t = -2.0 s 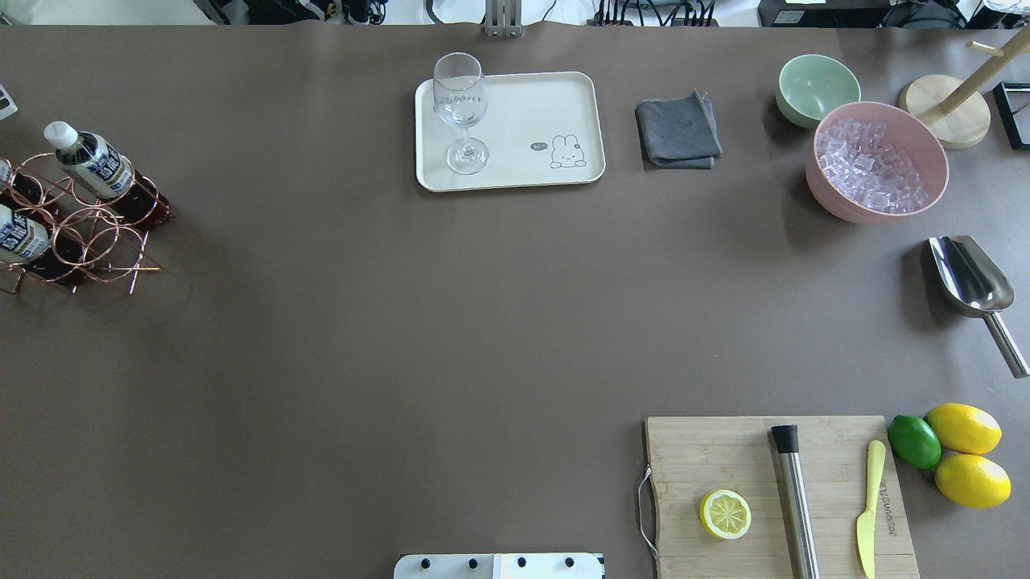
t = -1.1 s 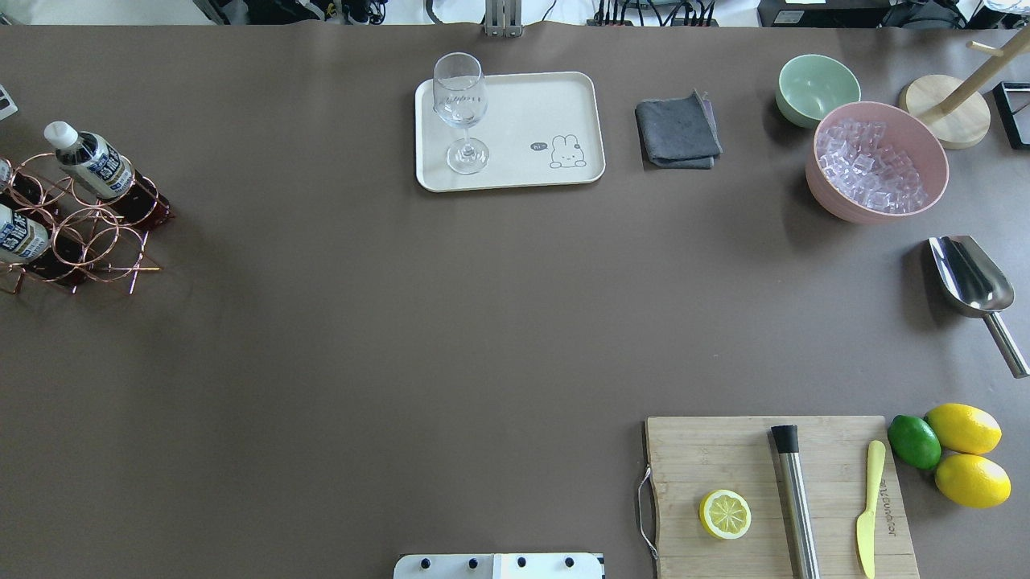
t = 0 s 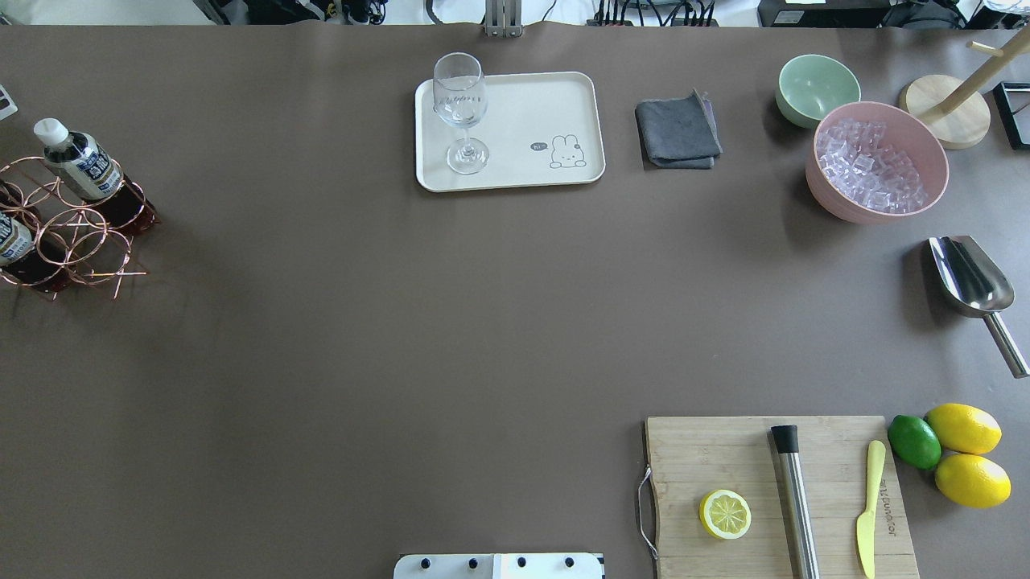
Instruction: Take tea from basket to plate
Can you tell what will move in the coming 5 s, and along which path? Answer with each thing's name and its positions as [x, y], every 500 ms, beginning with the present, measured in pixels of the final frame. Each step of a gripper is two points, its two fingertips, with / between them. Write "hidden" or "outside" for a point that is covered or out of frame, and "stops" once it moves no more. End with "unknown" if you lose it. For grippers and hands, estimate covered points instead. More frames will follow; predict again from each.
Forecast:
copper wire basket: [48, 220] [61, 213] [85, 208] [153, 217] [247, 242] [331, 271] [364, 291] [429, 317] [460, 338] stops
reddish tea bottle: [97, 179] [115, 169] [150, 164] [231, 174] [320, 189] [394, 208] [428, 226] [490, 259] [524, 288] stops
dark tea bottle: [13, 243] [29, 229] [58, 220] [140, 230] [242, 256] [327, 285] [364, 302] [429, 332] [461, 359] stops
dark tea bottle: [0, 191] [2, 176] [17, 159] [85, 167] [175, 201] [253, 237] [287, 256] [351, 283] [386, 309] stops
left gripper: outside outside outside [100, 103]/[93, 87] [151, 123]/[146, 106] [241, 157]/[237, 141] [306, 189]/[301, 173] [393, 239]/[389, 222] [443, 271]/[440, 253] [458, 284]/[456, 266] [444, 288]/[443, 270]
right gripper: outside outside outside outside outside outside [953, 153]/[987, 120] [810, 160]/[855, 124] [687, 180]/[729, 139] [609, 196]/[652, 149] [559, 227]/[605, 178]

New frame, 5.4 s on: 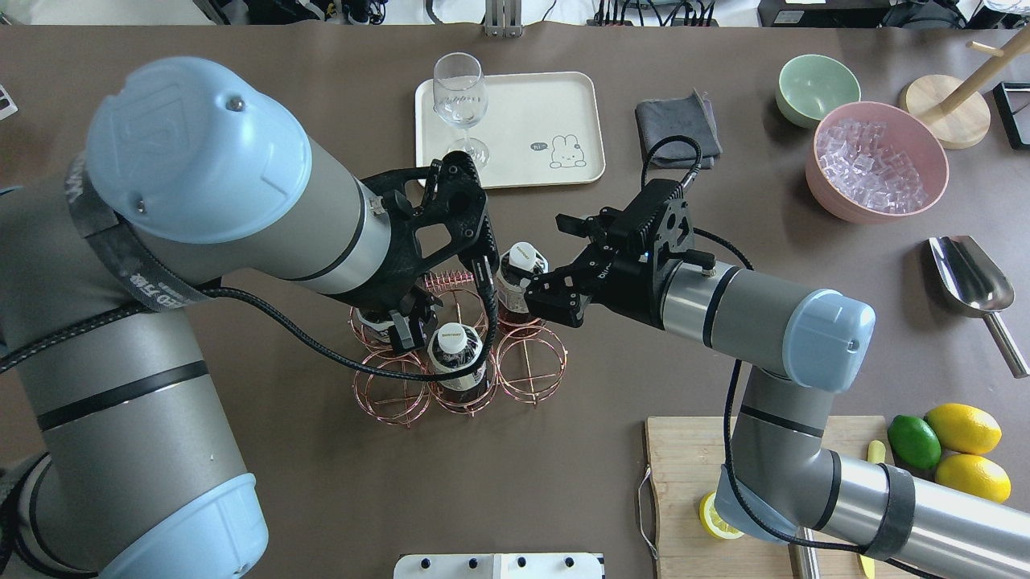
reddish tea bottle: [520, 288] [518, 286] [518, 286] [516, 284] [515, 282] [513, 274] [512, 234] [537, 168] [566, 136] [562, 116] [548, 80]
left gripper: [423, 294]/[422, 277] [417, 296]/[415, 278] [417, 296]/[415, 278] [415, 297]/[413, 279] [413, 298]/[412, 281] [410, 300]/[409, 282] [402, 304]/[399, 286] [401, 304]/[397, 287] [395, 309]/[392, 288] [393, 324]/[390, 290] [386, 340]/[382, 290]
right gripper: [507, 273]/[557, 222] [494, 288]/[544, 233] [486, 282]/[535, 222] [489, 270]/[527, 223] [492, 258]/[520, 224] [494, 239]/[514, 217] [493, 183]/[517, 163] [522, 101]/[547, 82] [551, 66]/[575, 47] [548, 45]/[572, 26] [546, 31]/[570, 13]

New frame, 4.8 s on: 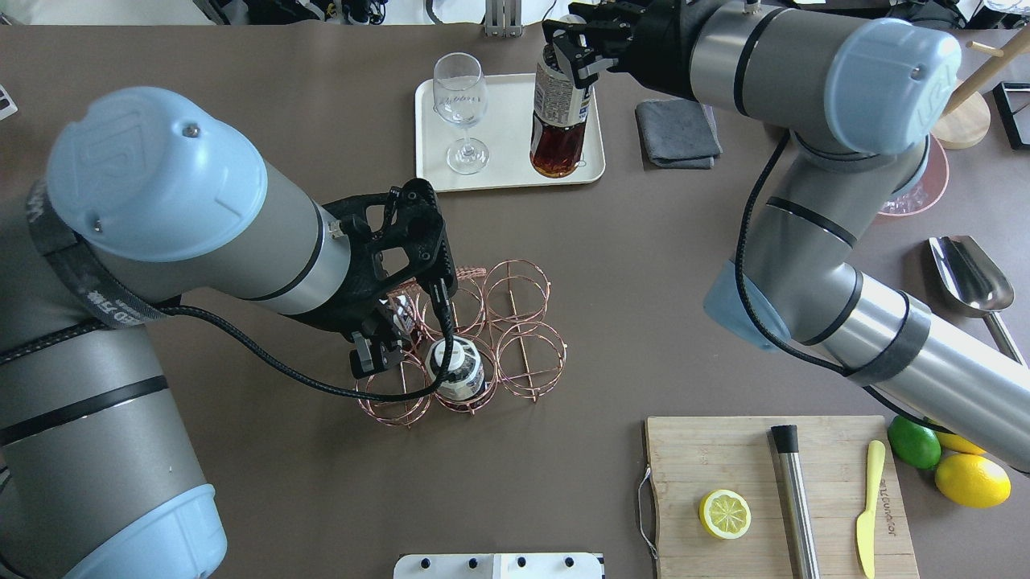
copper wire basket: [457, 343] [457, 343] [457, 343] [457, 343] [457, 342] [457, 340] [457, 339] [457, 330] [413, 269] [312, 218] [222, 199]
reddish tea bottle: [560, 103] [533, 47] [533, 41] [538, 49] [541, 62] [550, 74] [558, 85] stops
dark tea bottle: [459, 365] [459, 362] [459, 362] [459, 362] [459, 362] [459, 361] [459, 361] [460, 351] [413, 291] [305, 238] [211, 218]
dark tea bottle: [383, 317] [383, 315] [383, 315] [382, 315] [381, 315] [381, 314] [380, 313] [380, 311] [334, 244] [230, 194] [148, 172]
left gripper: [391, 335]/[388, 291] [382, 346]/[377, 288] [396, 339]/[390, 278] [410, 319]/[406, 268] [418, 306]/[415, 262] [423, 293]/[420, 261] [428, 281]/[424, 259] [421, 265]/[418, 249] [347, 179]/[342, 163] [206, 112]/[201, 98] [114, 87]/[109, 72]
right gripper: [546, 31]/[570, 13] outside outside [533, 3]/[554, 0] [531, 12]/[552, 2] [538, 22]/[560, 10] [544, 33]/[568, 19] [545, 38]/[572, 23] [527, 46]/[576, 12] [516, 34]/[572, 4] [505, 23]/[562, 0]

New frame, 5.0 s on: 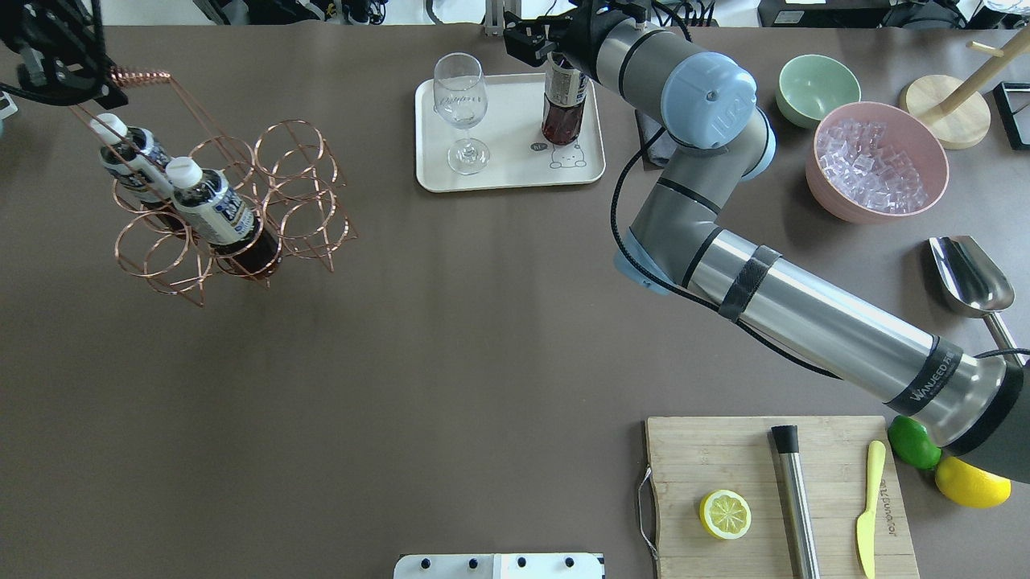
copper wire basket: [233, 199] [84, 190] [63, 195] [52, 200] [48, 193] [61, 199] stops
dark tea bottle: [224, 219] [51, 207] [28, 212] [15, 218] [7, 205] [16, 204] stops

